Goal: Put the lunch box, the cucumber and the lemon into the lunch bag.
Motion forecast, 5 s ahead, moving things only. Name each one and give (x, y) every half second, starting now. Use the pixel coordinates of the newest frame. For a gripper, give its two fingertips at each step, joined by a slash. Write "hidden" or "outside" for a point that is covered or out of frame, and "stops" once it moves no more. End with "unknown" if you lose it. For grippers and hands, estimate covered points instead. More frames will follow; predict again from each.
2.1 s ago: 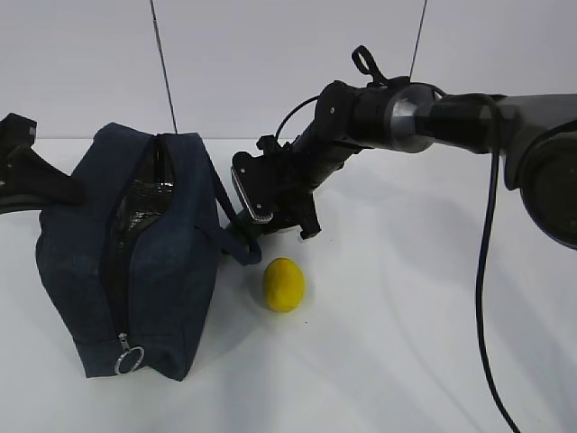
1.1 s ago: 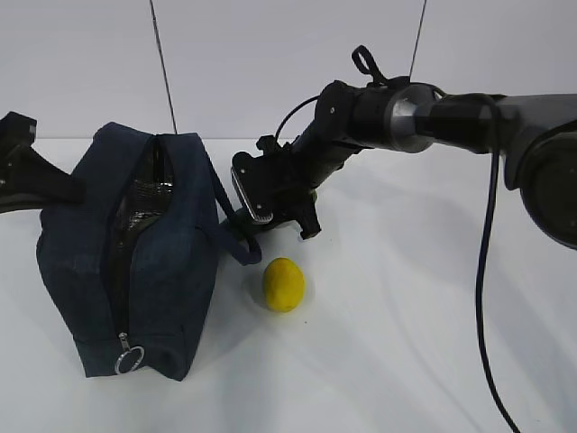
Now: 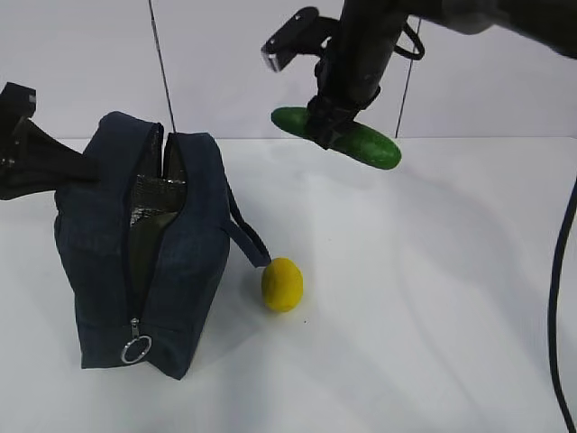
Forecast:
green cucumber: (336, 138) (244, 104) (192, 80) (155, 99) (159, 140) (163, 189) (155, 204) (152, 203) (153, 226) (147, 226) (147, 226)
robot's right gripper: (325, 144)/(338, 125) (228, 95)/(256, 102) (174, 64)/(209, 82) (132, 82)/(174, 91) (148, 126)/(188, 134) (138, 173)/(177, 184) (136, 194)/(173, 204) (129, 177)/(165, 187) (118, 180)/(175, 194) (124, 173)/(183, 168) (172, 44)/(218, 14)

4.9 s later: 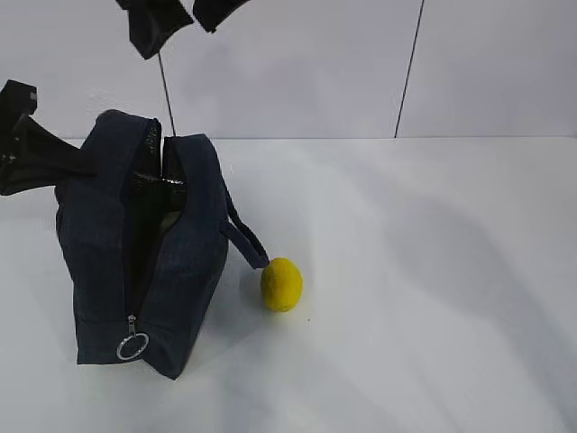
yellow lemon: (283, 285) (283, 285) (283, 285) (283, 285) (283, 285) (283, 285) (283, 285) (283, 285) (293, 277) (309, 263) (326, 249)
robot's right gripper: (147, 47)/(200, 25) (245, 31)/outside (244, 109)/(282, 72) (324, 193)/(358, 149) (317, 256)/(365, 229) (284, 266)/(335, 256) (269, 285)/(318, 281) (259, 274)/(307, 273) (253, 279)/(299, 278) (266, 283)/(301, 282) (298, 289)/(330, 284)

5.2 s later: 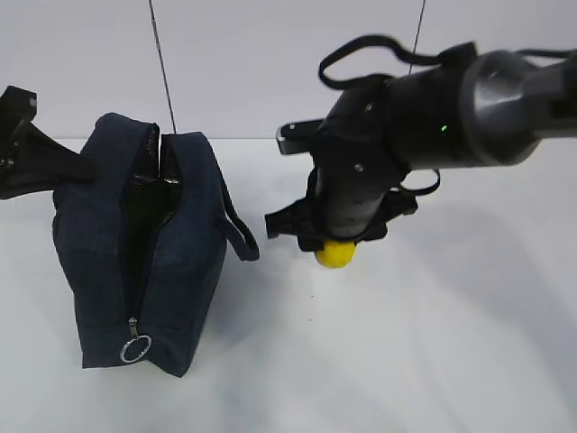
yellow lemon: (334, 243) (274, 151) (199, 117) (166, 152) (159, 214) (157, 242) (157, 244) (157, 244) (156, 244) (157, 242) (160, 235)
robot's right gripper: (314, 243)/(347, 236) (270, 123)/(307, 126) (174, 90)/(213, 102) (135, 120)/(175, 128) (124, 148)/(179, 147) (126, 126)/(187, 123) (212, 140)/(267, 137) (196, 177)/(247, 180) (174, 192)/(218, 204) (177, 205)/(210, 214) (198, 199)/(200, 200)

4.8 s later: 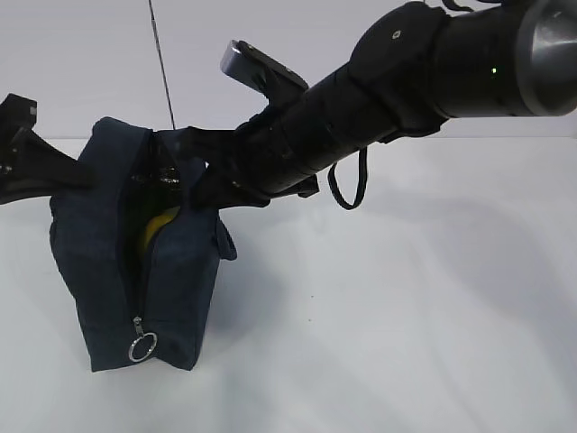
navy lunch bag: (138, 244) (149, 244) (179, 244) (209, 244) (234, 255) (240, 265) (240, 260) stops
green cucumber: (141, 227) (152, 228) (180, 230) (209, 232) (229, 242) (232, 251) (232, 245) stops
yellow lemon: (160, 235) (169, 236) (195, 242) (221, 247) (242, 260) (251, 269) (252, 263) (255, 258) stops
pale green lunch box: (164, 243) (175, 243) (204, 243) (233, 243) (254, 254) (263, 260) (264, 253) stops
robot's left gripper: (93, 181)/(93, 181) (94, 178)/(94, 178) (134, 177)/(134, 177) (150, 180)/(150, 180) (190, 188)/(190, 188) (177, 217)/(177, 217) (177, 211)/(177, 211) (178, 193)/(178, 193) (181, 201)/(181, 201) stops
robot's right gripper: (196, 200)/(200, 200) (200, 201)/(202, 202) (225, 200)/(227, 200) (272, 185)/(274, 185) (312, 238)/(314, 237) (316, 226)/(317, 226) (308, 211)/(309, 210) (304, 205)/(305, 204) (278, 210)/(312, 201) (275, 172)/(311, 168) (296, 204)/(333, 202)

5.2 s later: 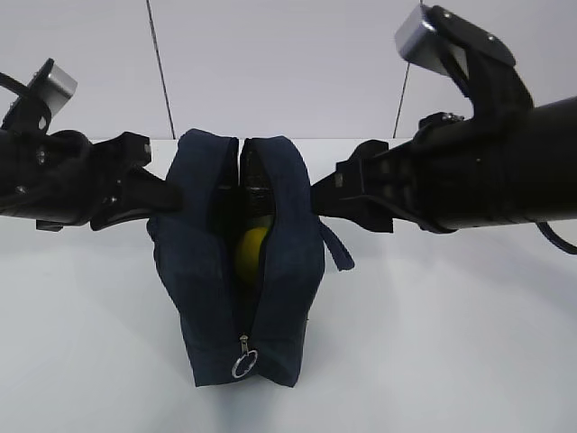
navy lunch bag: (240, 256) (240, 256) (242, 256) (246, 256) (249, 257) (253, 256) (257, 256) (262, 254) (267, 253) stops
yellow lemon: (257, 257) (257, 257) (257, 257) (259, 256) (263, 254) (265, 253) (268, 251) (271, 250) stops
pale green lunch box: (263, 251) (263, 251) (264, 251) (265, 251) (268, 251) (270, 250) (271, 249) stops
robot's left gripper: (182, 200)/(182, 200) (182, 200)/(182, 200) (186, 190)/(186, 190) (191, 192)/(191, 192) (200, 208)/(200, 208) (208, 192)/(208, 192) (219, 203)/(219, 203) (227, 198)/(227, 198) stops
robot's right gripper: (315, 202)/(352, 202) (269, 286)/(310, 275) (296, 296)/(335, 285) (305, 301)/(324, 297) (320, 260)/(321, 260) (324, 245)/(325, 245) (294, 352)/(323, 341) (281, 385)/(314, 371) (266, 403)/(300, 388) (232, 429)/(270, 408) (234, 429)/(269, 413)

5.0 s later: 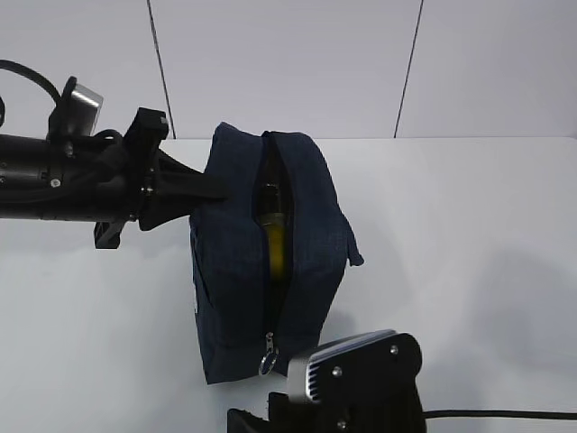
robot's right gripper: (234, 429)/(269, 413) (214, 417)/(250, 402) (206, 418)/(242, 402) (240, 413)/(274, 400) (244, 402)/(292, 388) (231, 397)/(280, 381) (223, 393)/(272, 379) (240, 376)/(287, 366) (242, 383)/(284, 373) (248, 374)/(280, 367) (256, 375)/(279, 371)

